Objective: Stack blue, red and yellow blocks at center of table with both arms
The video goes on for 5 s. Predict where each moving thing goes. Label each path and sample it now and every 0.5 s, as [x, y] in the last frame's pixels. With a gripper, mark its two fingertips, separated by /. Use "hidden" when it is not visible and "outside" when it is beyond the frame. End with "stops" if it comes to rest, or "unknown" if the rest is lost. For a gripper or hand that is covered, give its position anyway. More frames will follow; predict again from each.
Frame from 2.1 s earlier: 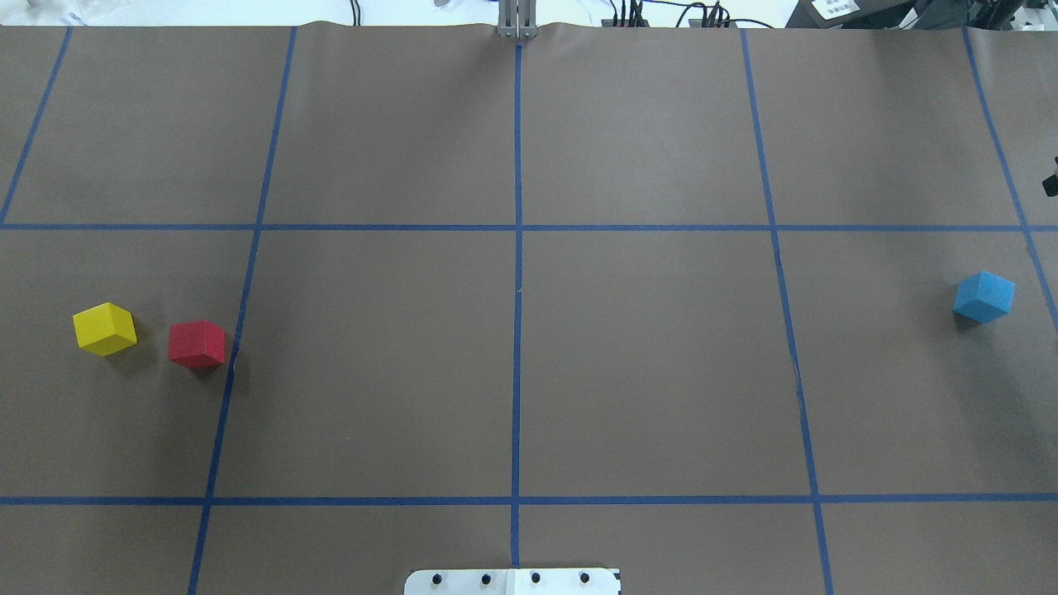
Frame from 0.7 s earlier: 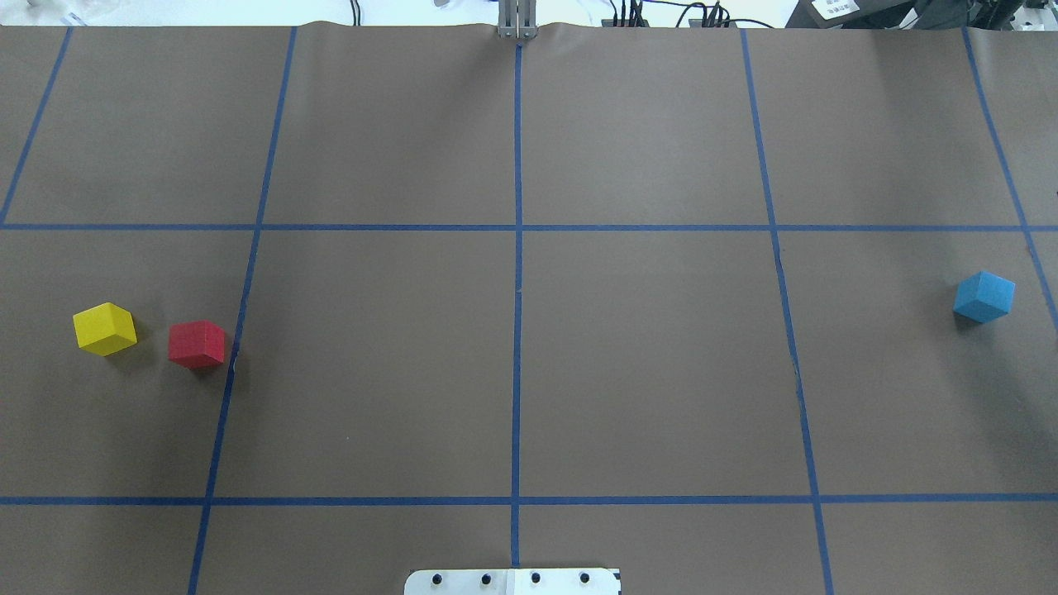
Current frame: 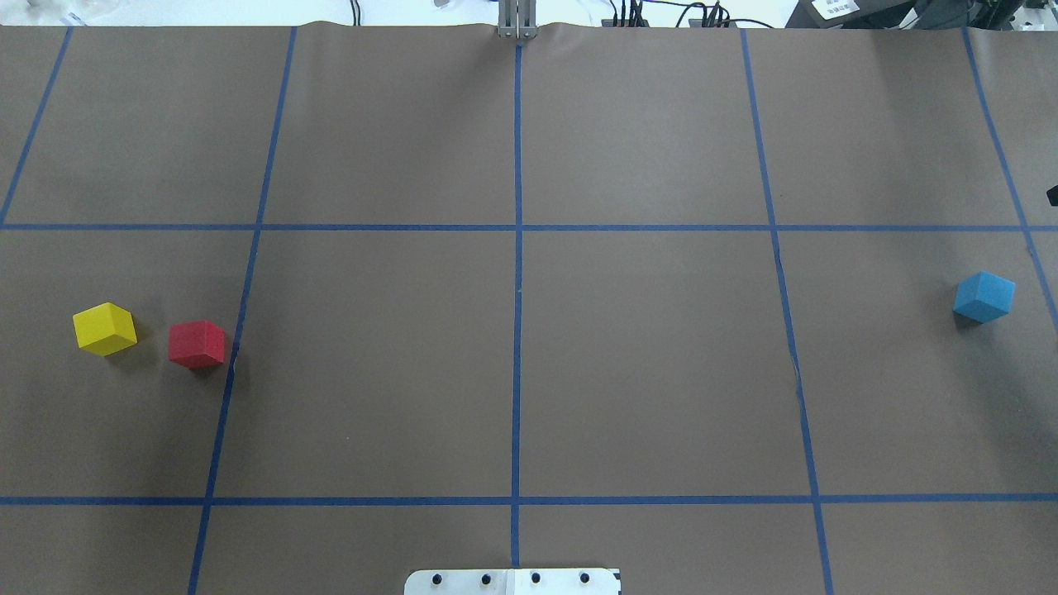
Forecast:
blue block: [984, 297] [984, 297] [984, 297] [984, 297] [984, 297] [984, 297] [983, 297] [952, 288] [867, 260] [718, 263] [611, 275]
robot's right gripper: [1053, 201]/outside [1043, 204]/outside [1017, 227]/outside [988, 250]/[1051, 261] [972, 268]/[1036, 283] [965, 278]/[1028, 295] [949, 286]/[1009, 303] [948, 288]/[983, 298] [883, 246]/[916, 257] [678, 262]/[711, 273] [515, 276]/[550, 284]

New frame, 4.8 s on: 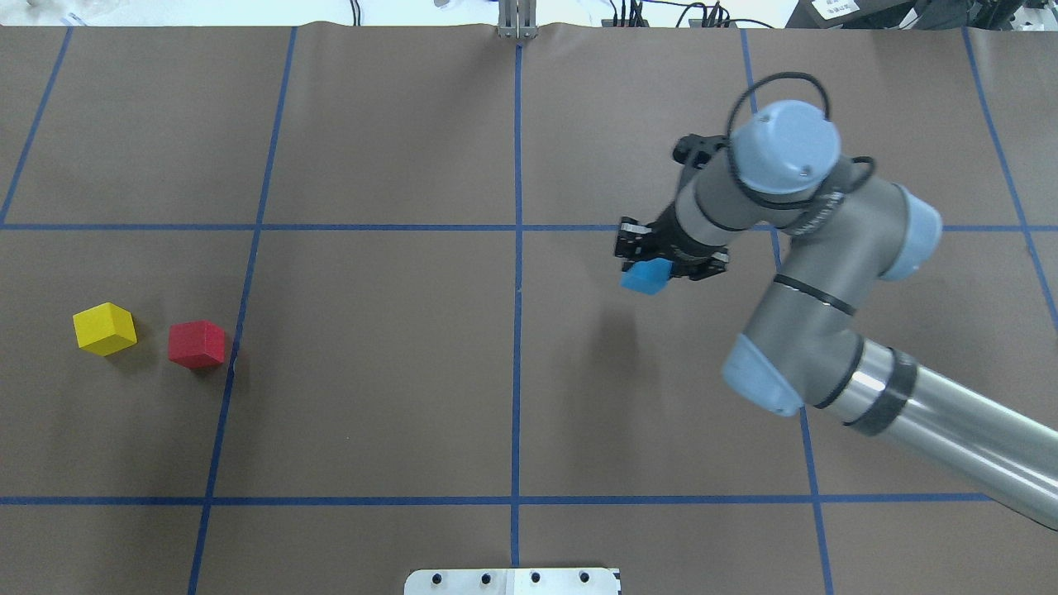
blue block: [648, 273] [528, 280] [514, 281] [520, 287] stops
robot's left gripper: outside outside outside outside outside outside outside outside outside/[35, 250] [143, 298]/[206, 289] [165, 332]/[229, 322]
robot's right gripper: [542, 269]/[577, 278] [496, 282]/[531, 286] [498, 283]/[532, 285] [506, 288]/[539, 290] [505, 292]/[539, 293] [503, 293]/[536, 295] [501, 295]/[536, 297] [487, 290]/[546, 292] [532, 279]/[593, 285] [597, 286]/[658, 290] [609, 290]/[670, 294]

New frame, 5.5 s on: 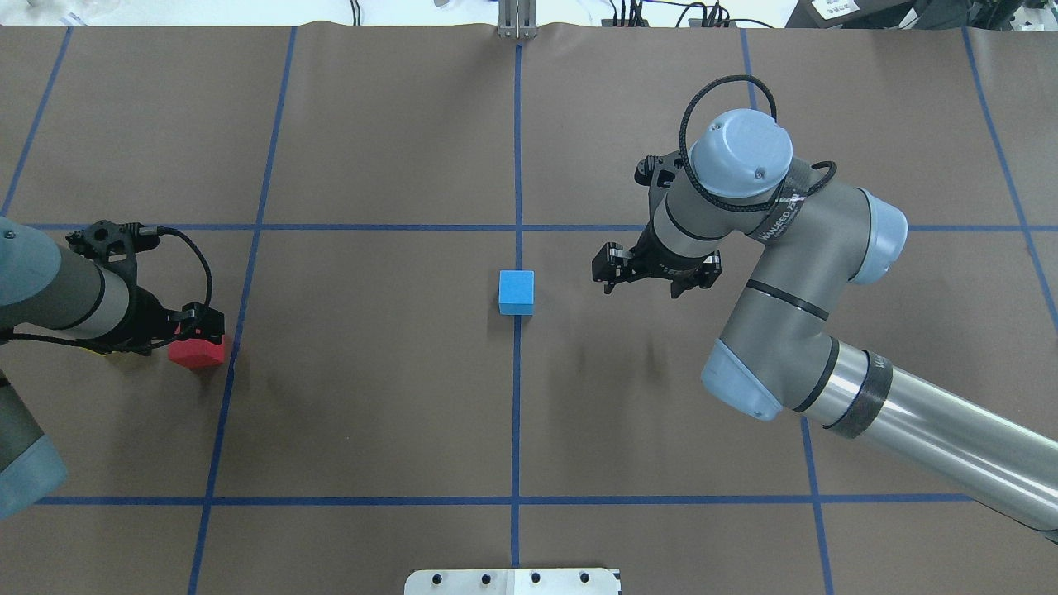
red block: [197, 345] [198, 345] [199, 344] [225, 323] [275, 283] [350, 264] [444, 261] [505, 262] [508, 269] [511, 273] [512, 276]
robot's left gripper: [153, 348]/[218, 339] [166, 362]/[230, 354] [172, 364]/[228, 357] [177, 364]/[227, 357] [230, 321]/[266, 316] [366, 270]/[404, 266] [473, 266]/[511, 267] [489, 280]/[525, 283] [492, 286]/[527, 290] [496, 293]/[532, 297] [496, 295]/[531, 299]
robot's right gripper: [609, 289]/[671, 293] [609, 289]/[670, 292] [609, 288]/[670, 292] [608, 287]/[670, 291] [654, 280]/[716, 283] [753, 267]/[816, 263] [790, 263]/[852, 257] stops

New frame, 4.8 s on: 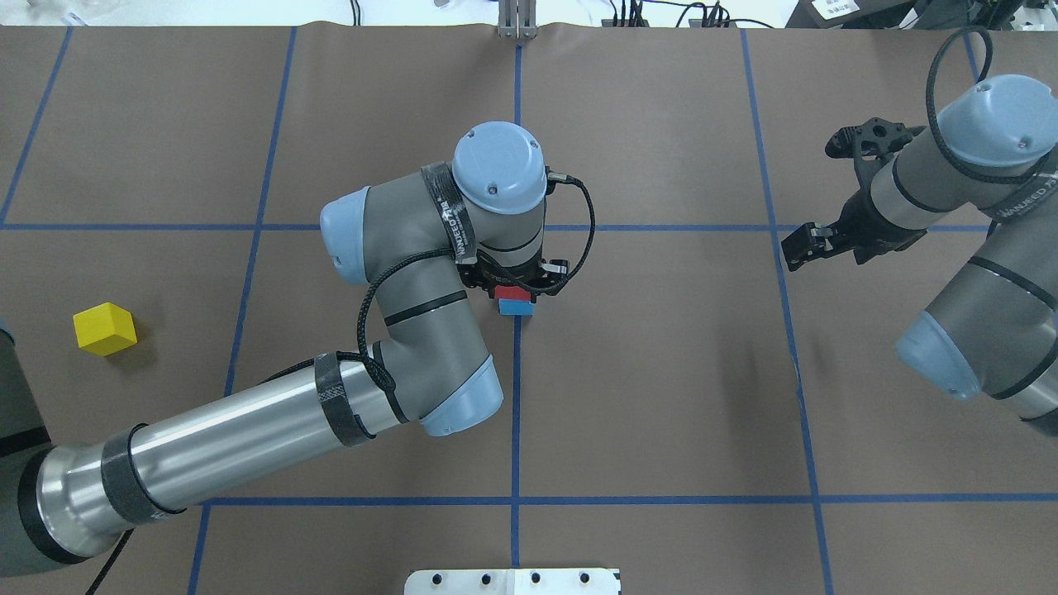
robot's left gripper: [496, 294]/[532, 298] [496, 296]/[531, 300] [496, 296]/[531, 300] [498, 296]/[534, 299] [500, 296]/[535, 298] [499, 297]/[534, 300] [498, 298]/[534, 300] [487, 291]/[550, 296] [391, 255]/[460, 265] [163, 258]/[227, 278] [50, 288]/[115, 291]

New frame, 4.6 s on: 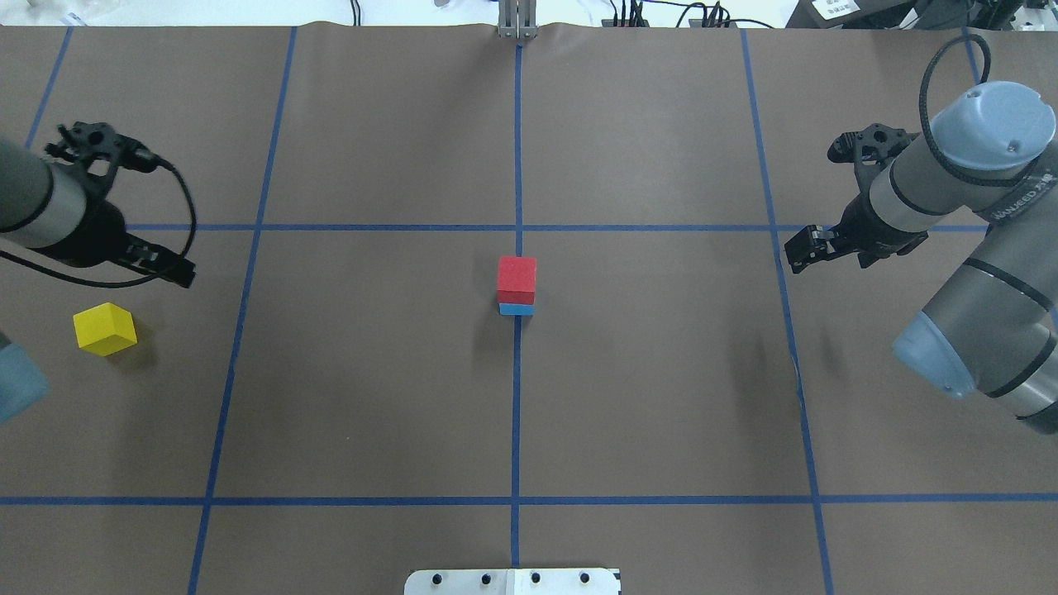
yellow block: [104, 329] [104, 329] [104, 329] [104, 329] [104, 329] [108, 329] [247, 309] [387, 289] [501, 271] [511, 263] [515, 260]
robot's left gripper: [136, 259]/[199, 280] [48, 293]/[114, 290] [42, 314]/[108, 292] [55, 330]/[119, 306] [68, 342]/[129, 320] [114, 333]/[150, 321] [254, 267]/[292, 255] [415, 280]/[457, 274] [490, 278]/[530, 276] [491, 271]/[531, 272] [497, 268]/[536, 270]

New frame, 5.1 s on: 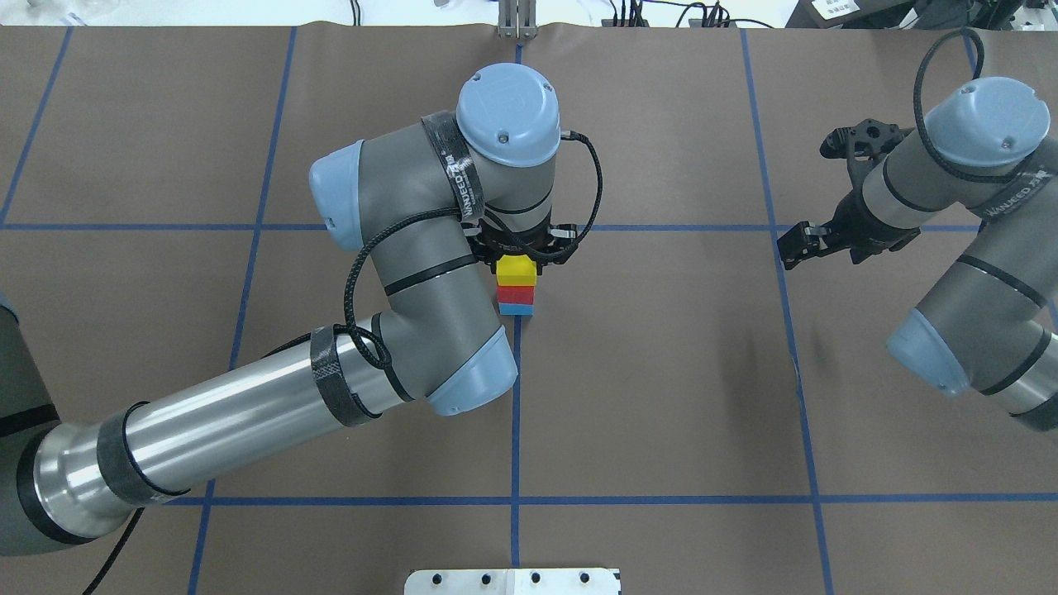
robot's left gripper: [498, 268]/[536, 269] [490, 266]/[547, 268] [466, 265]/[539, 268] [265, 251]/[343, 265] outside/[53, 236] outside outside outside outside stops
robot's right gripper: [788, 264]/[850, 259] [788, 265]/[850, 259] [792, 261]/[854, 255] [899, 221]/[964, 217] outside outside outside stops

